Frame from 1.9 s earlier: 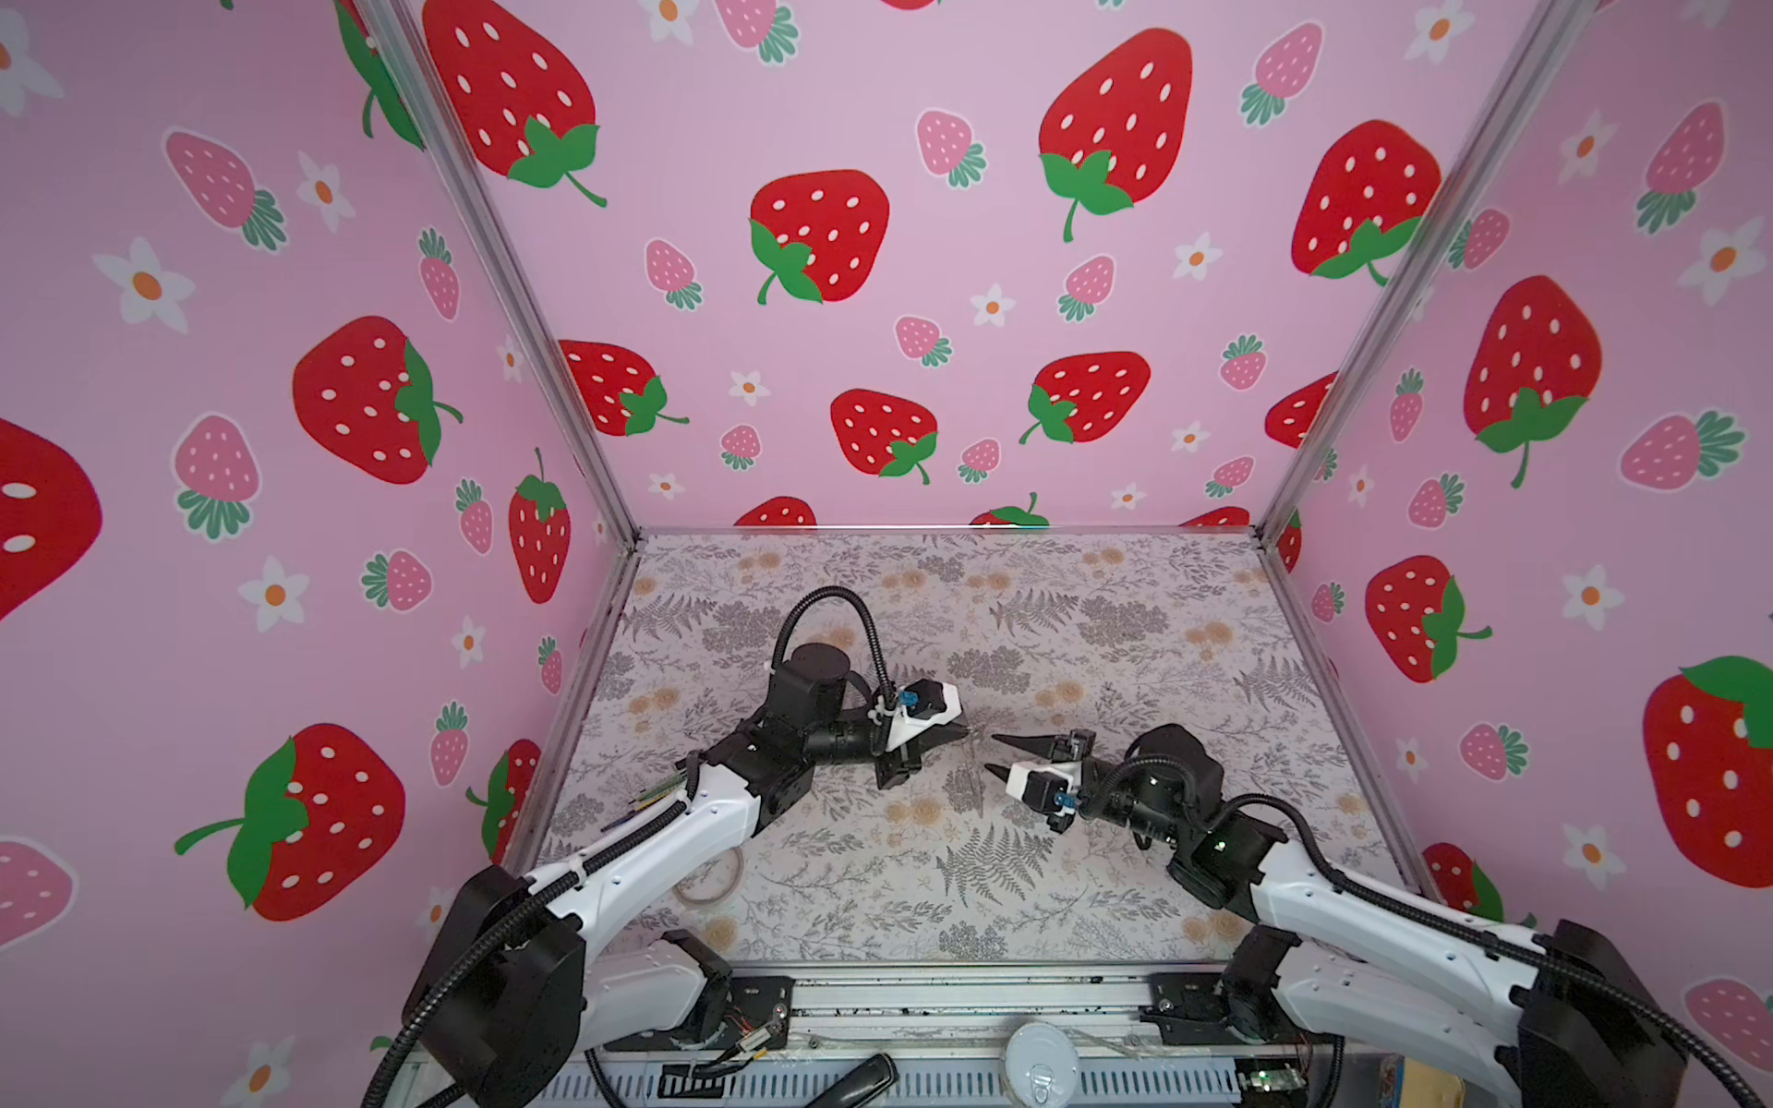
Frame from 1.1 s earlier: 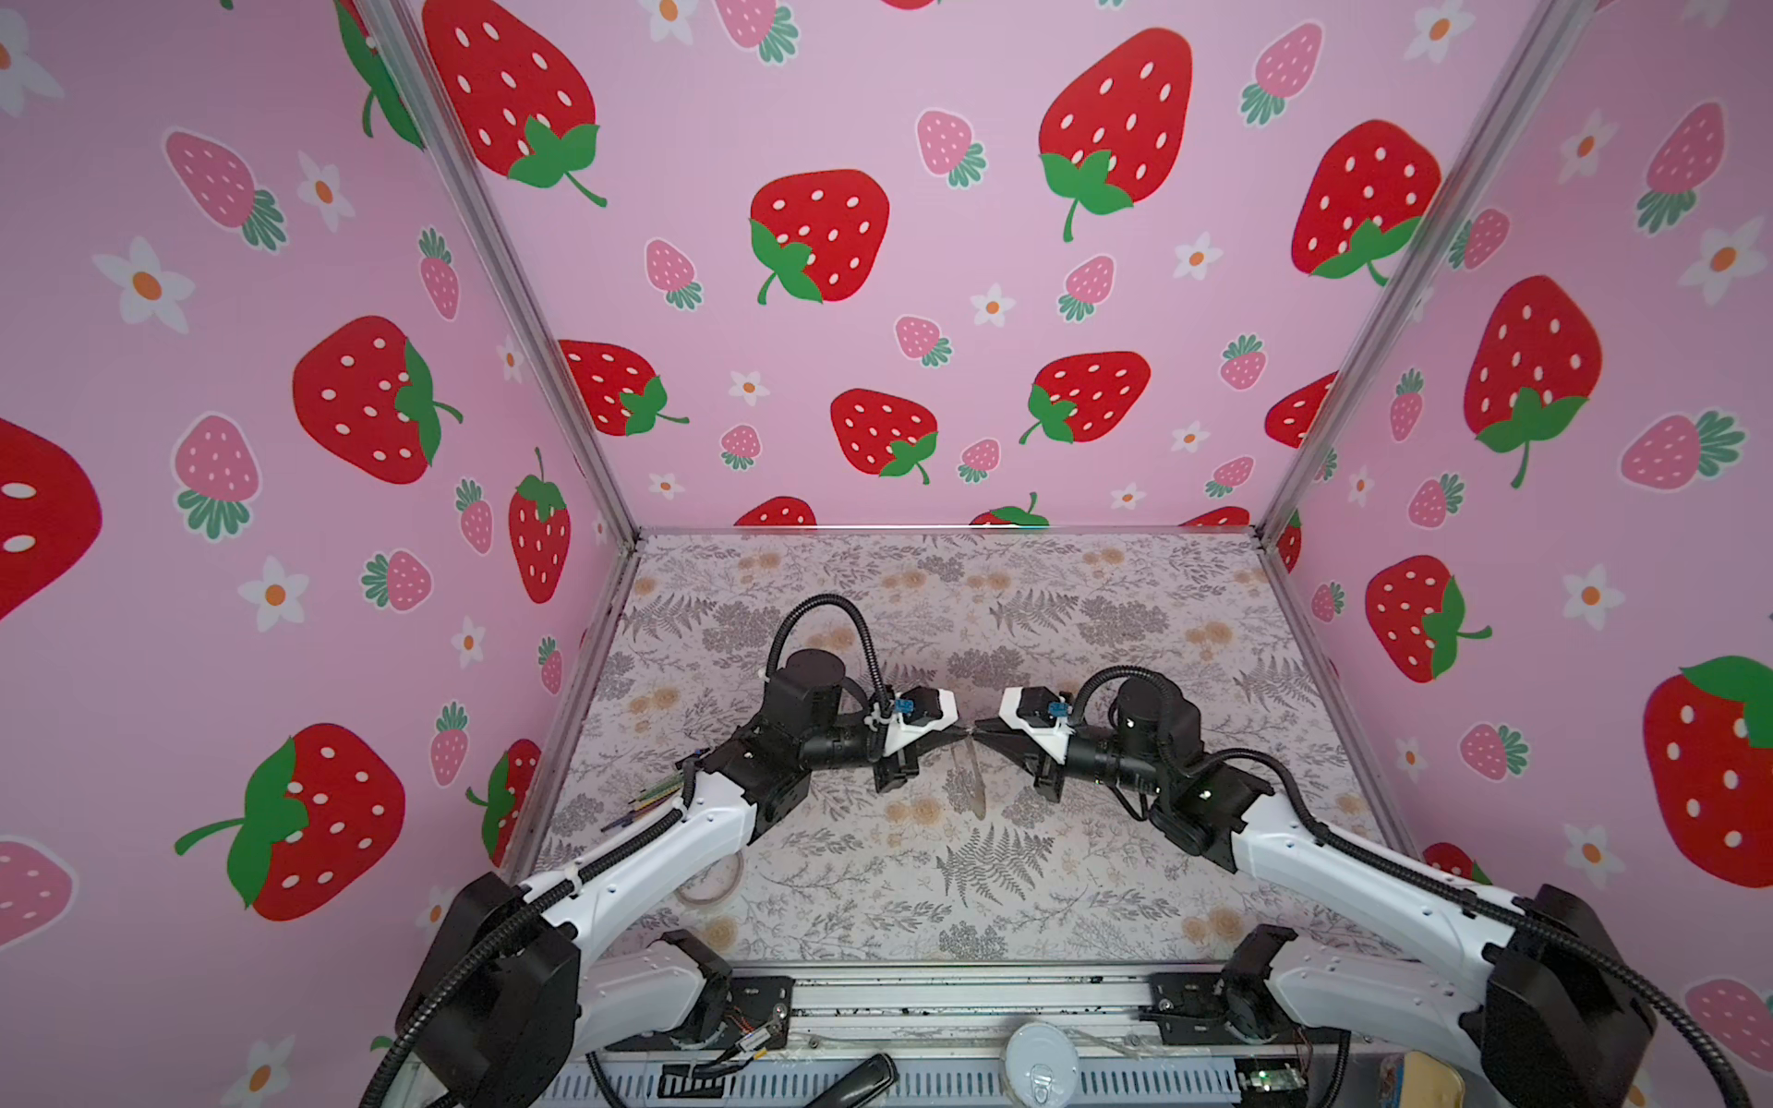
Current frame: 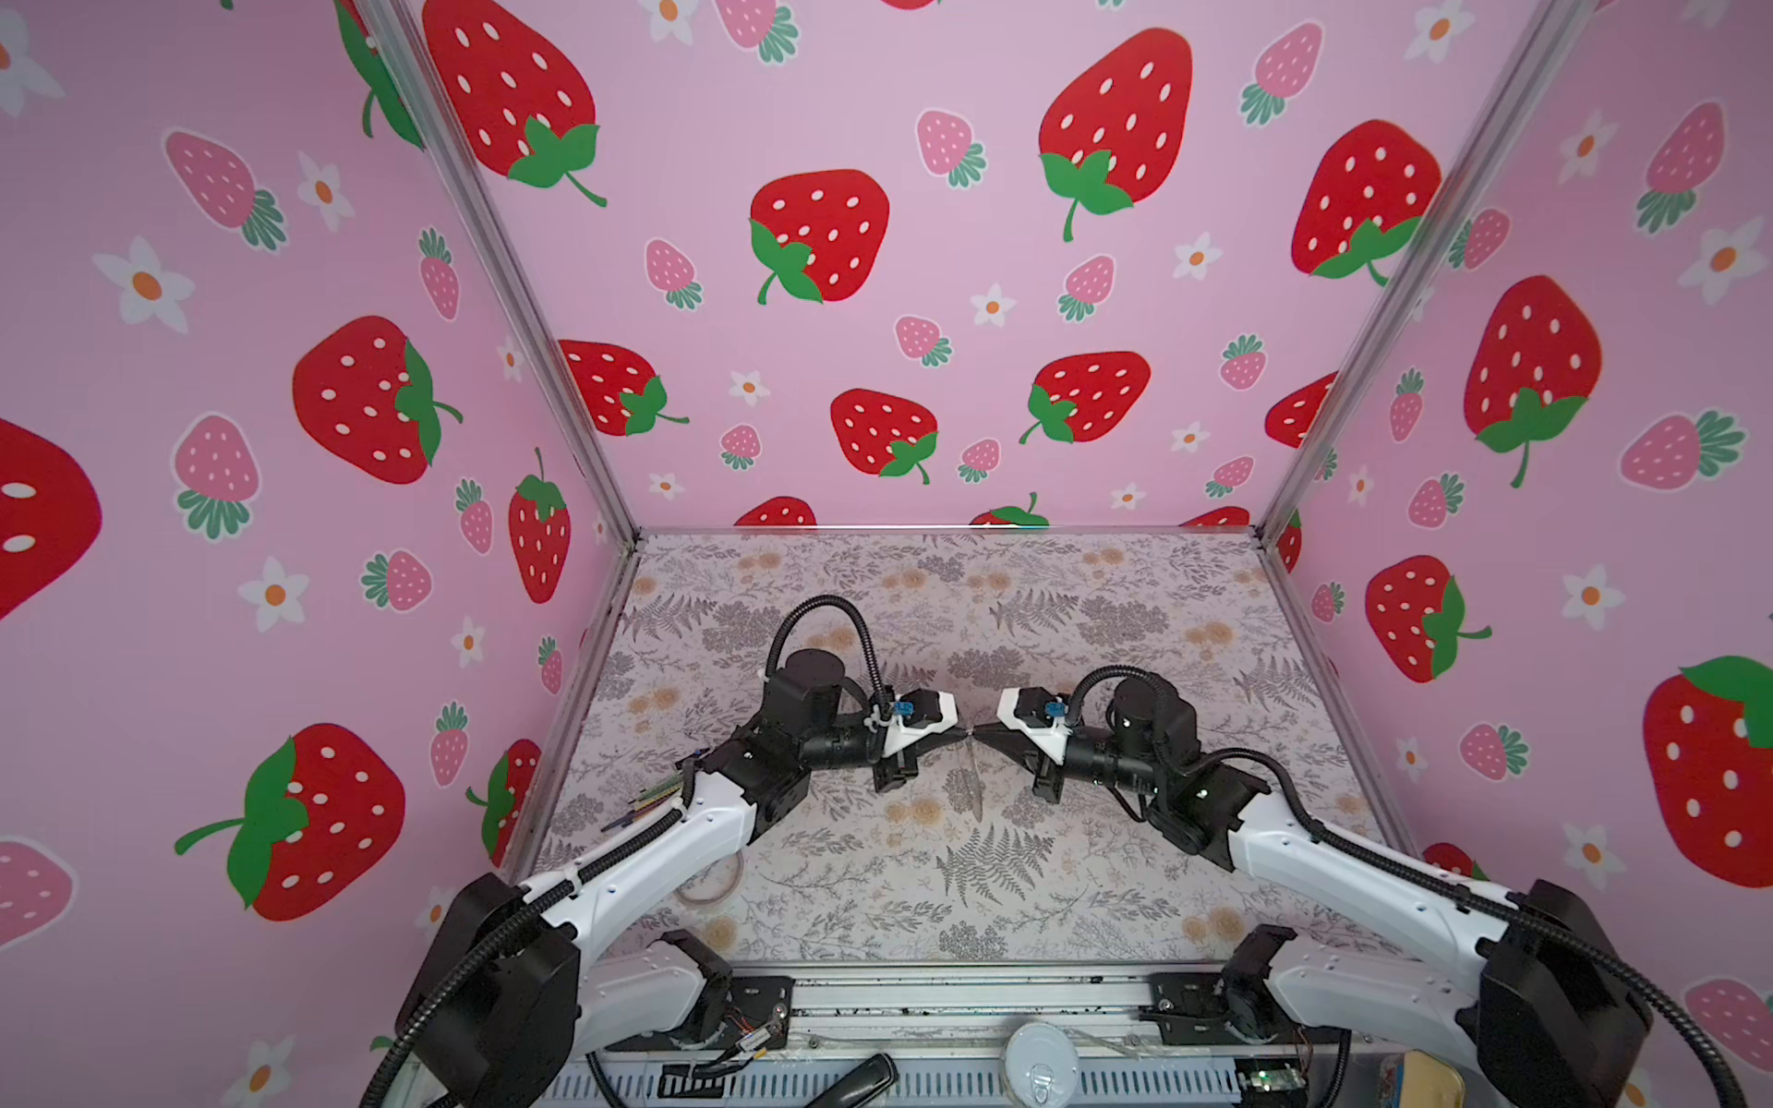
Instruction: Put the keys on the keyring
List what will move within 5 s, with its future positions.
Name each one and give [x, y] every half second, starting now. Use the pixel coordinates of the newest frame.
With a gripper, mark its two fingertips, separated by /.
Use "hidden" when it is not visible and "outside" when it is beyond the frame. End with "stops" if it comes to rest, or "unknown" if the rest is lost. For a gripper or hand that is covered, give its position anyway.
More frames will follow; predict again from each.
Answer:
robot's right gripper: [974, 735]/[976, 730] [974, 738]/[974, 737] [977, 737]/[977, 735] [976, 742]/[977, 740] [976, 741]/[976, 740] [980, 747]/[983, 734] [1002, 755]/[1017, 726] [990, 734]/[1008, 705] [995, 725]/[1004, 710] stops

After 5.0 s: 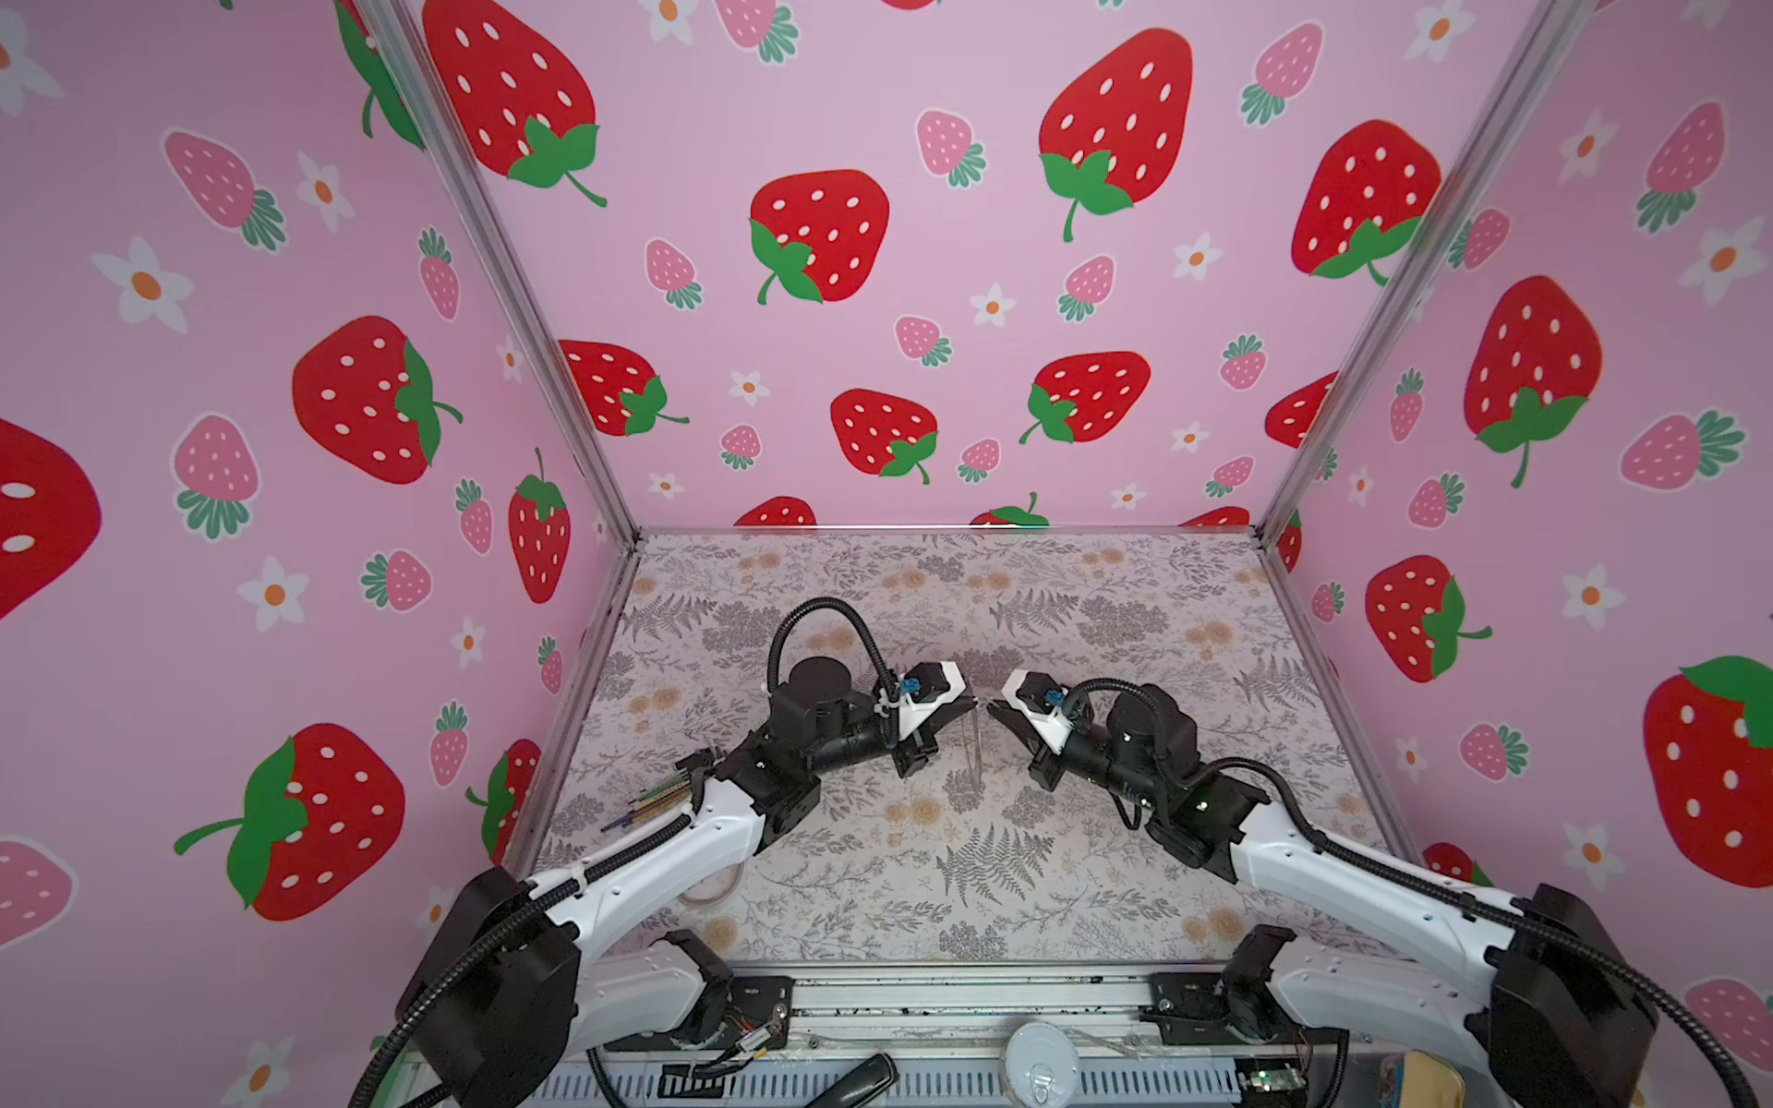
robot's left gripper: [972, 700]/[972, 701] [966, 697]/[967, 698] [964, 700]/[965, 701] [966, 695]/[966, 696] [971, 703]/[971, 704] [972, 707]/[972, 708] [975, 713]/[976, 714] [975, 713]/[975, 715] [964, 699]/[971, 721] [958, 711]/[963, 733] [964, 724]/[966, 740]

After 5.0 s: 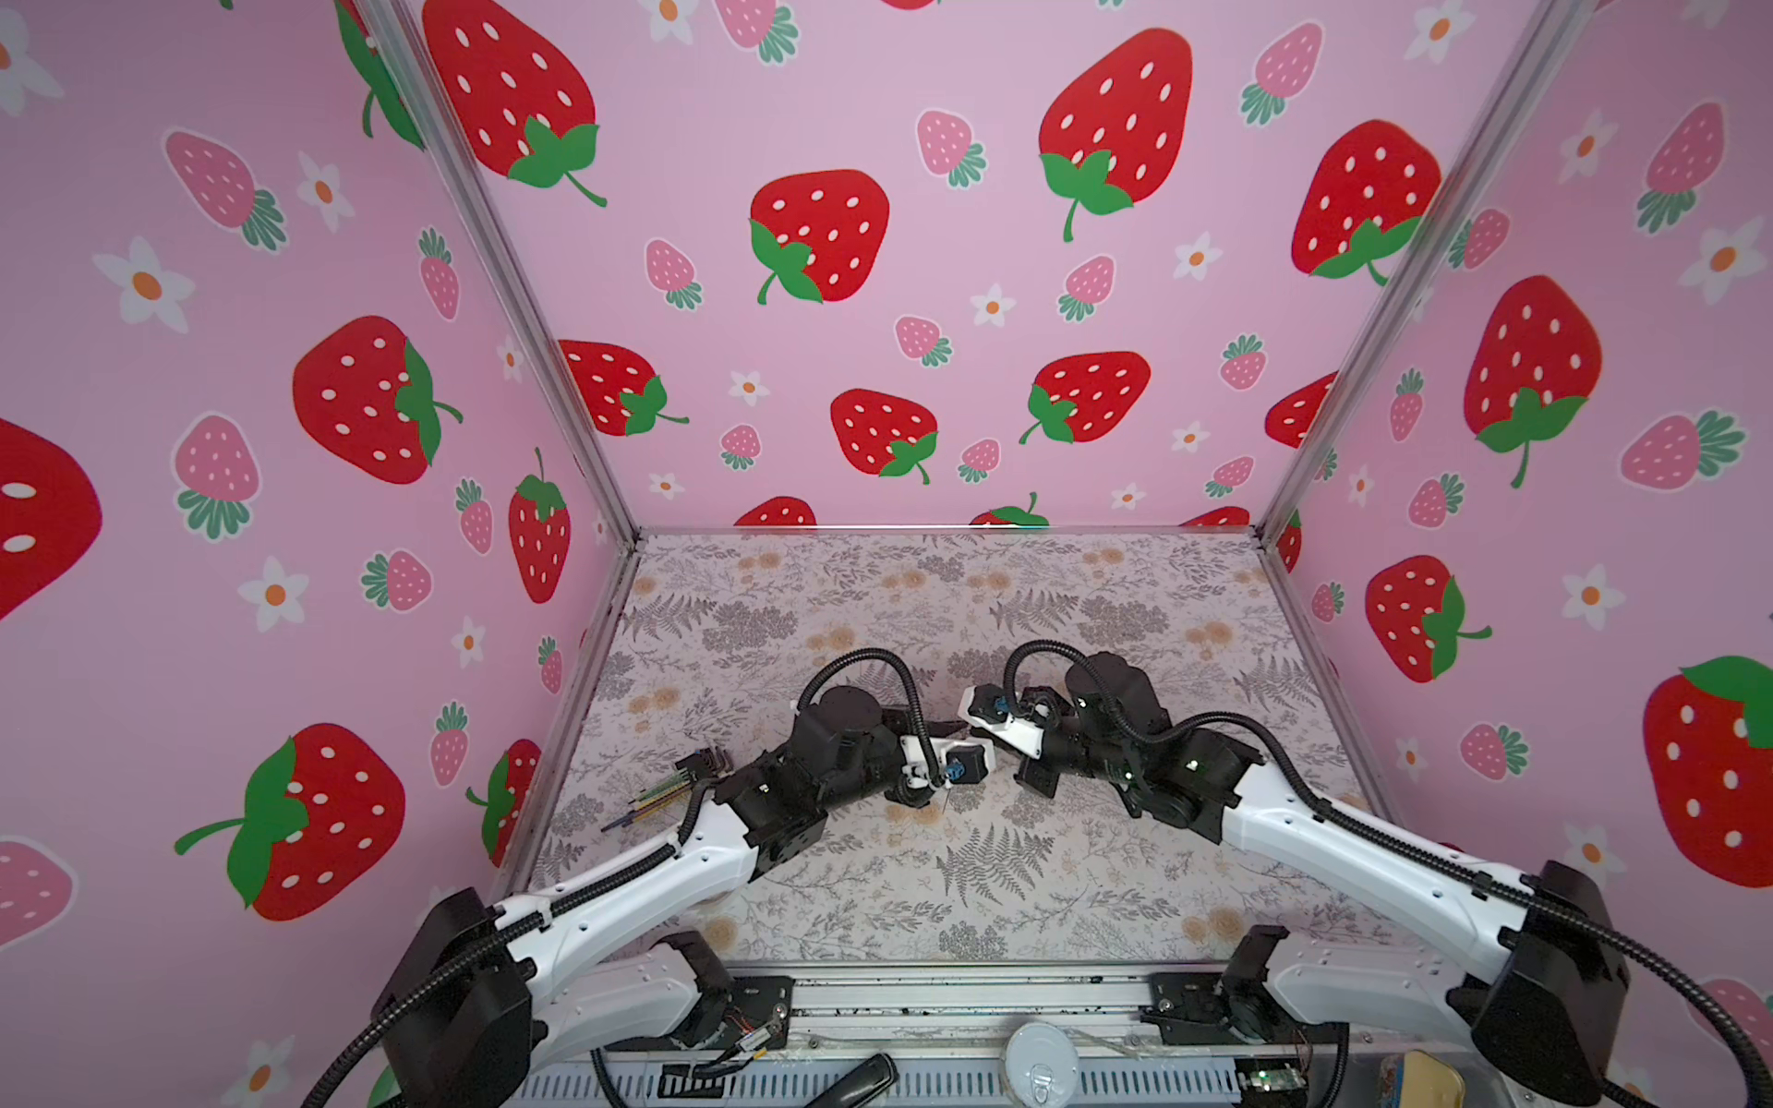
large metal keyring plate: [958, 767] [958, 767] [963, 763] [978, 750] [987, 745] [989, 748] stops
robot's left gripper: [964, 724]/[966, 740] [964, 725]/[965, 731] [968, 730]/[968, 731] [968, 700]/[968, 701] [977, 709]/[977, 710] [981, 714]/[981, 715] [981, 715]/[982, 716] [979, 712]/[980, 713] [974, 706]/[974, 707] [973, 701]/[973, 702] [983, 721]/[983, 722]
robot's right gripper: [975, 733]/[975, 731] [974, 738]/[975, 736] [989, 728]/[1002, 698] [996, 734]/[1016, 701] [1000, 717]/[1021, 686] [993, 735]/[1004, 710] [993, 733]/[996, 726] [991, 725]/[993, 721] [985, 719]/[987, 715] [980, 716]/[983, 710] [1022, 716]/[1036, 690]

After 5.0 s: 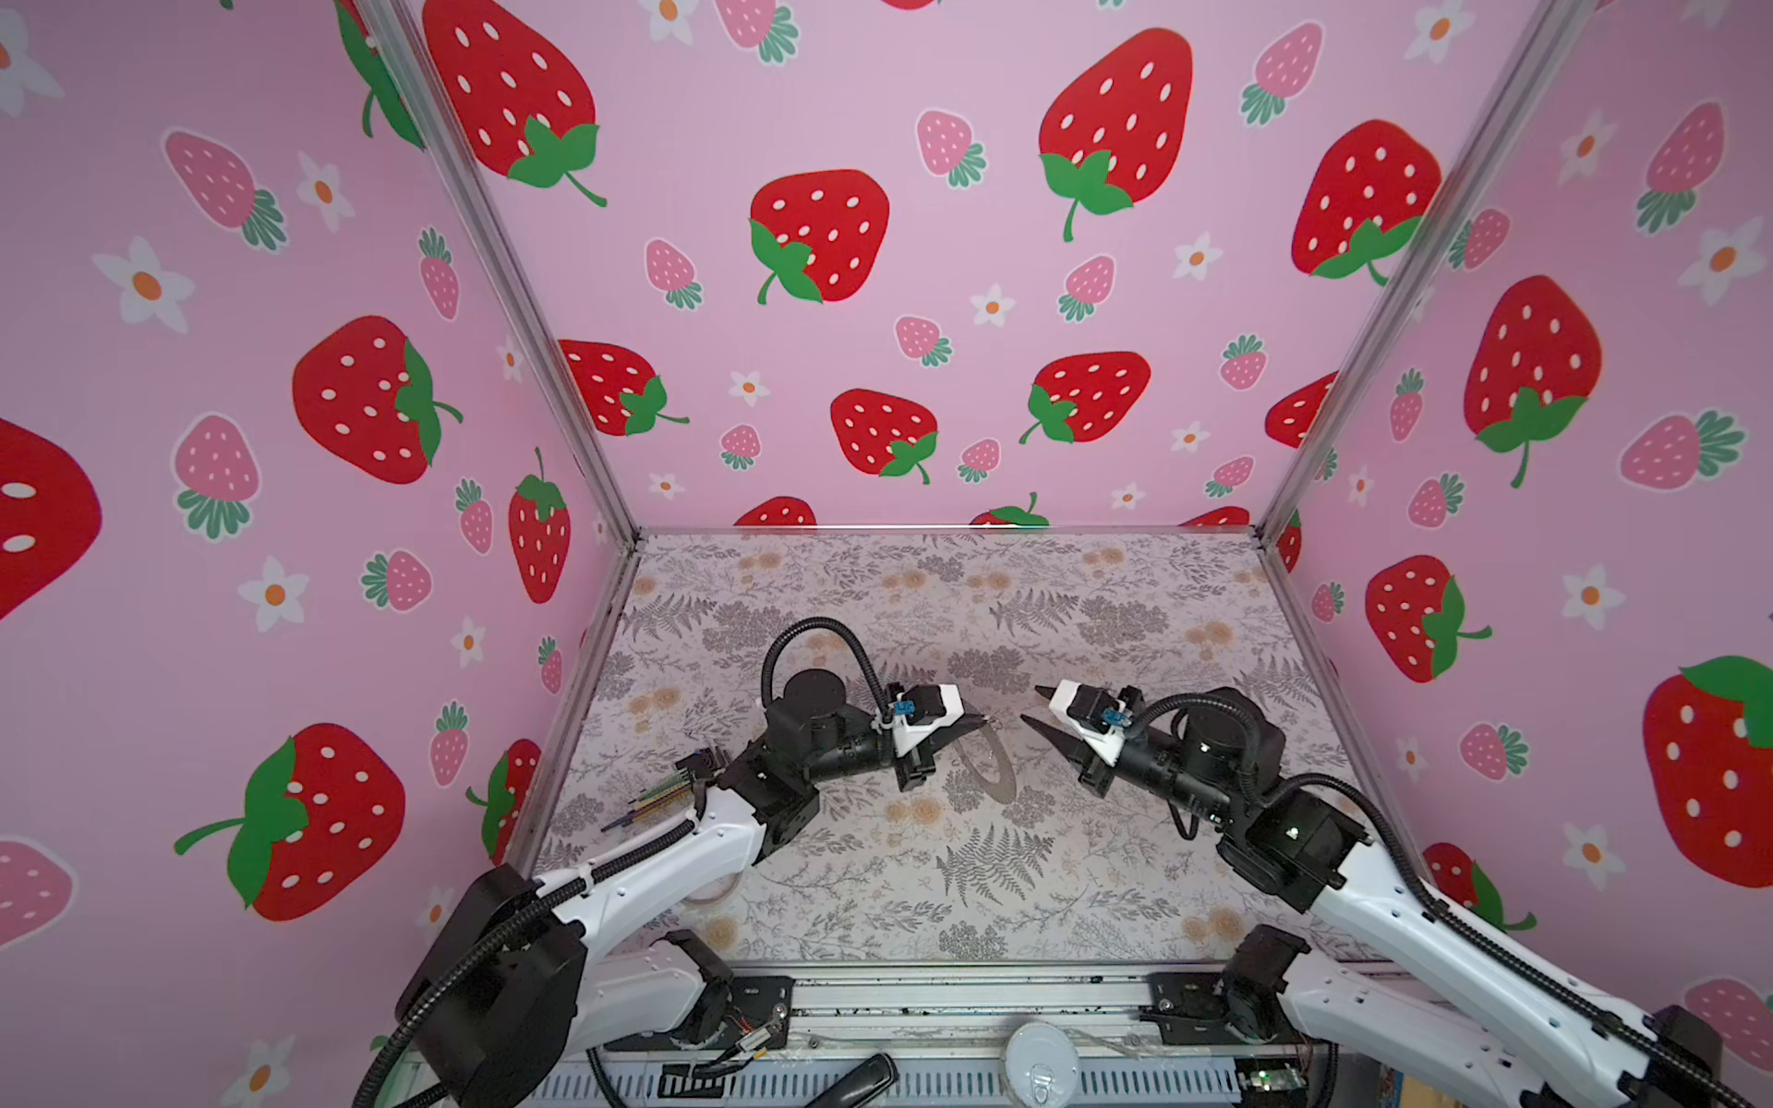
robot's right gripper: [1022, 716]/[1036, 690] [996, 737]/[1003, 719] [994, 732]/[997, 723] [994, 729]/[995, 727] [992, 735]/[993, 733] [992, 739]/[992, 737] [992, 742]/[992, 740] [996, 744]/[996, 742] [1008, 741]/[1019, 713] stops

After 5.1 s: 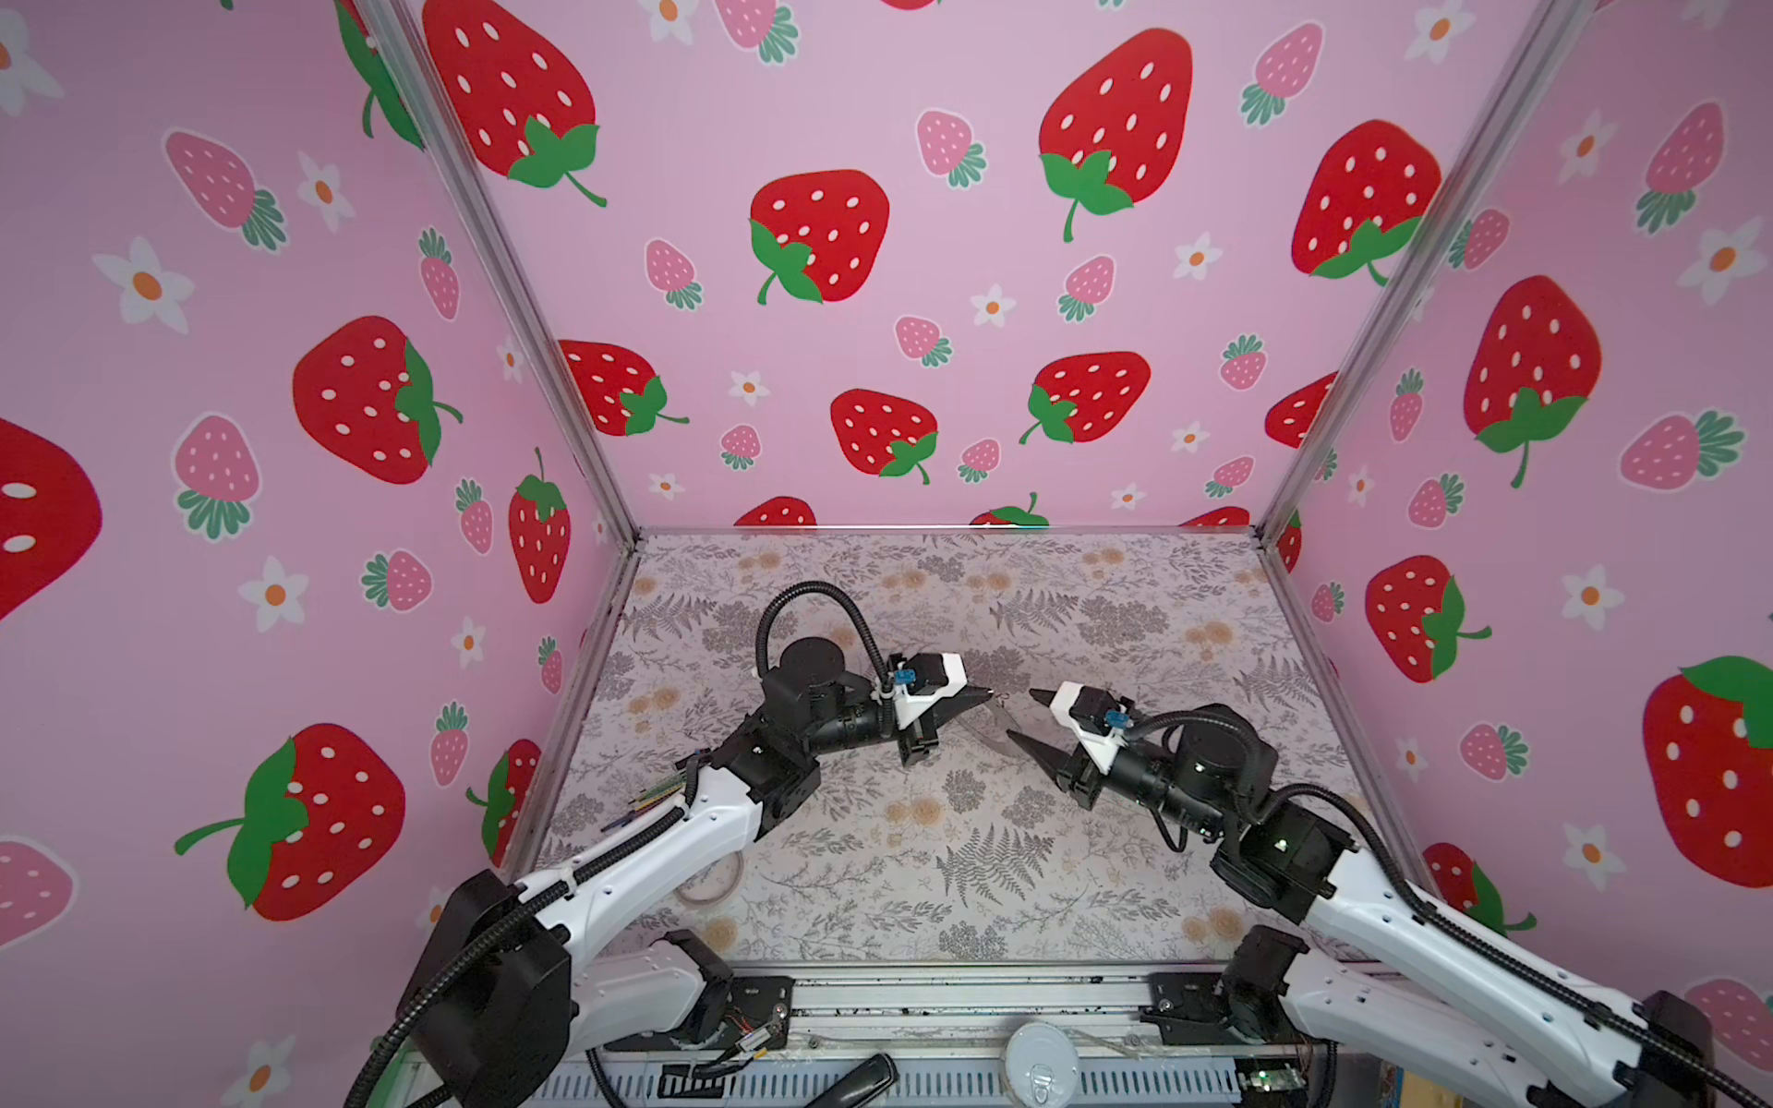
large metal keyring plate: [992, 740] [992, 742] [978, 737] [965, 726] [978, 727] [977, 718] [971, 708] [975, 723] [983, 740] stops
robot's right gripper: [1009, 730]/[1032, 693] [1025, 709]/[1052, 678] [987, 732]/[1007, 697] [985, 708]/[997, 690] [1001, 695]/[1004, 692] [984, 700]/[987, 696] [982, 714]/[997, 693] [1003, 711]/[1017, 687] [999, 711]/[1009, 693] stops

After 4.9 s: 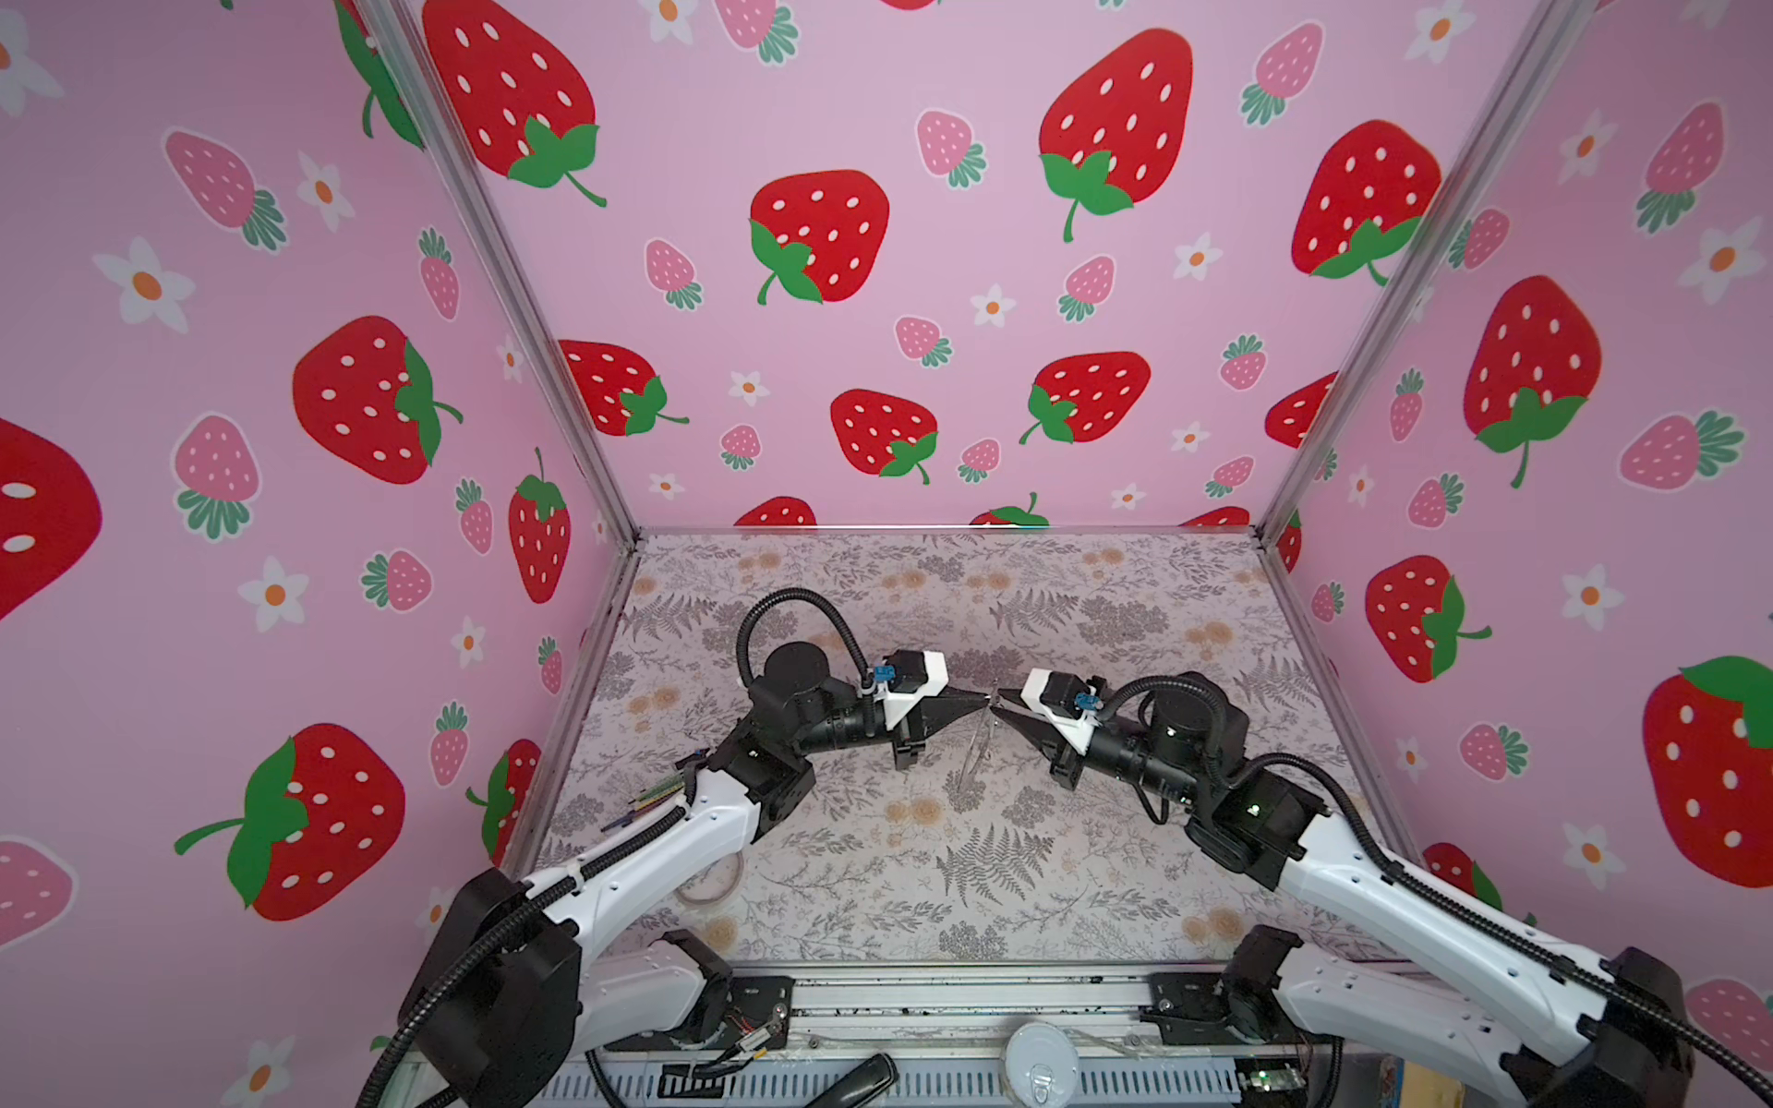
robot's left gripper: [986, 700]/[986, 701] [983, 693]/[987, 711] [970, 688]/[980, 720] [967, 706]/[973, 730] [973, 719]/[976, 740] [977, 720]/[979, 734] [979, 724]/[980, 733] [980, 725]/[980, 726] [985, 695]/[985, 697] stops
robot's right gripper: [994, 707]/[1001, 691] [994, 709]/[995, 707] [989, 710]/[990, 708] [992, 727]/[993, 725] [990, 733]/[991, 732] [986, 734]/[986, 732] [989, 735]/[989, 733] [999, 733]/[1010, 704] [1002, 731]/[1019, 700] [988, 720]/[1006, 691] [984, 717]/[993, 702]

